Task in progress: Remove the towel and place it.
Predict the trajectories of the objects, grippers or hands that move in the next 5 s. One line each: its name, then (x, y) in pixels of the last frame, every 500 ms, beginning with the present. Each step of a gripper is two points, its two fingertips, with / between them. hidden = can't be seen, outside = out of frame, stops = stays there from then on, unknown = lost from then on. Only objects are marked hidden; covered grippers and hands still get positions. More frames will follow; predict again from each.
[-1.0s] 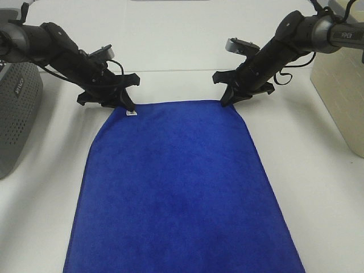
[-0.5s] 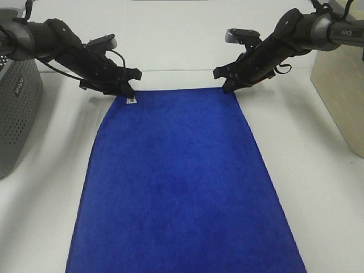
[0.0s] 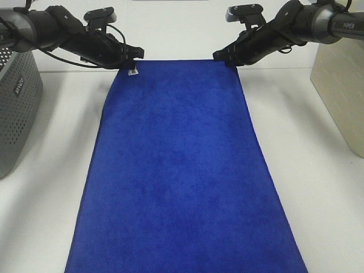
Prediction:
left gripper: (135, 64)/(131, 67) (153, 47)/(151, 51) (155, 60)/(154, 65) (159, 67)/(157, 72) (160, 69)/(158, 74) (154, 66)/(153, 71) (154, 69)/(148, 73) (153, 64)/(135, 68) (150, 47)/(118, 45) outside outside
right gripper: (226, 63)/(230, 65) (215, 46)/(217, 51) (213, 52)/(216, 56) (213, 61)/(215, 65) (213, 64)/(214, 68) (218, 64)/(219, 69) (220, 62)/(225, 68) (220, 53)/(237, 59) (222, 33)/(253, 36) outside outside

